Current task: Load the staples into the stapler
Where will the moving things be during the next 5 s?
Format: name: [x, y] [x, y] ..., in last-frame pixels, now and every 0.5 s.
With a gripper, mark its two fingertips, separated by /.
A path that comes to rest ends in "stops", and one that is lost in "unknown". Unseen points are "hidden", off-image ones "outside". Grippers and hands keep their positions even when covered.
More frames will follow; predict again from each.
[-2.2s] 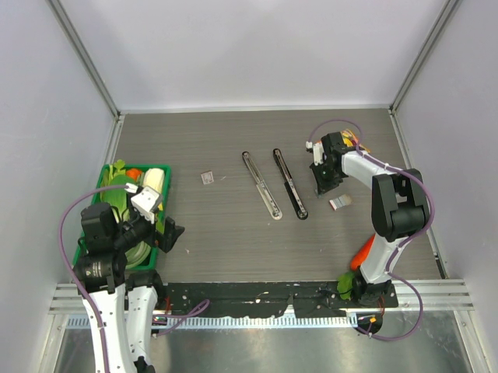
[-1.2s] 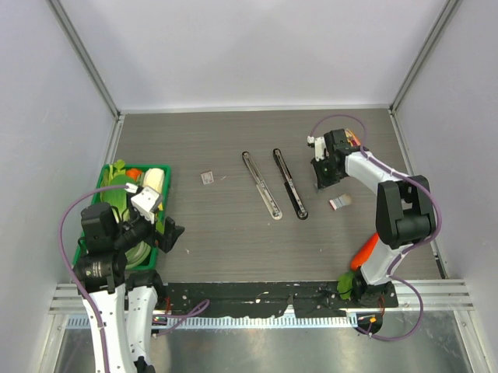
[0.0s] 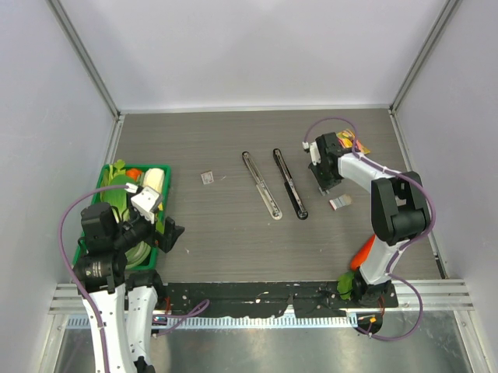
robot's left gripper: [159, 209]/[184, 226] [159, 209]/[184, 226] [159, 209]/[184, 226] [159, 209]/[184, 226] [159, 209]/[184, 226] [159, 209]/[184, 226] [159, 209]/[184, 226] [159, 209]/[184, 226] [159, 209]/[184, 226] [159, 209]/[184, 226] [177, 205]/[191, 236]
robot's right gripper: [324, 190]/[328, 188] [325, 190]/[329, 188] [326, 191]/[330, 189] [327, 191]/[330, 190] [326, 190]/[328, 189] [324, 190]/[326, 189] [323, 190]/[326, 189] [321, 191]/[324, 189] [321, 191]/[323, 189] [317, 189]/[320, 188] [300, 190]/[302, 188]

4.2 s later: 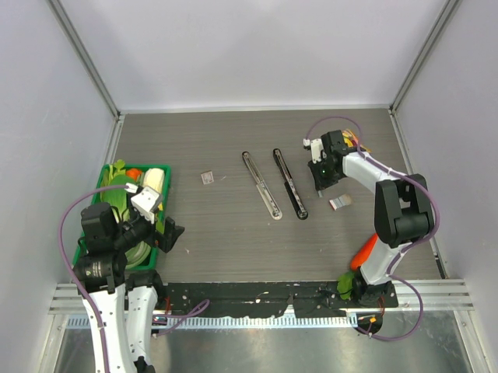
robot's left gripper: [159, 209]/[184, 226] [163, 210]/[186, 230] [188, 171]/[196, 206] [273, 197]/[269, 228] [282, 193]/[277, 224] [282, 202]/[279, 223] [280, 207]/[278, 221] [279, 211]/[279, 214] [280, 212]/[279, 213] [283, 194]/[283, 194] [295, 199]/[295, 199]
robot's right gripper: [318, 189]/[320, 188] [311, 192]/[313, 191] [289, 192]/[290, 190] [282, 203]/[281, 201] [283, 214]/[282, 212] [281, 212]/[280, 210] [281, 211]/[280, 208] [281, 211]/[281, 209] [290, 201]/[289, 196] [298, 208]/[303, 188] [291, 205]/[296, 185]

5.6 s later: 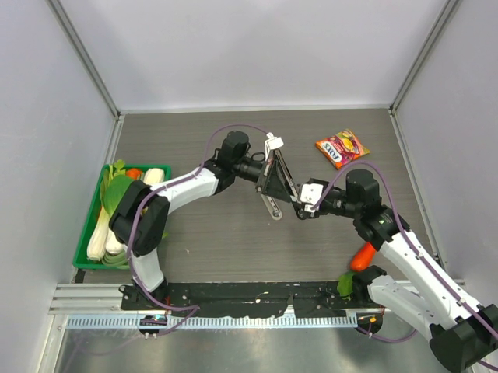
robot's left gripper: [291, 199]/[291, 199] [290, 199]/[290, 199] [290, 199]/[290, 199] [281, 187]/[283, 189] [184, 143]/[205, 149] [158, 188]/[184, 196] stops
robot's right gripper: [294, 202]/[297, 185] [292, 204]/[294, 190] [292, 202]/[293, 196] [292, 201]/[293, 196] [295, 191]/[297, 188] [298, 199]/[301, 197] [300, 203]/[303, 201] [302, 206]/[305, 204] [302, 205]/[306, 204] [301, 199]/[304, 197] [297, 187]/[300, 186]

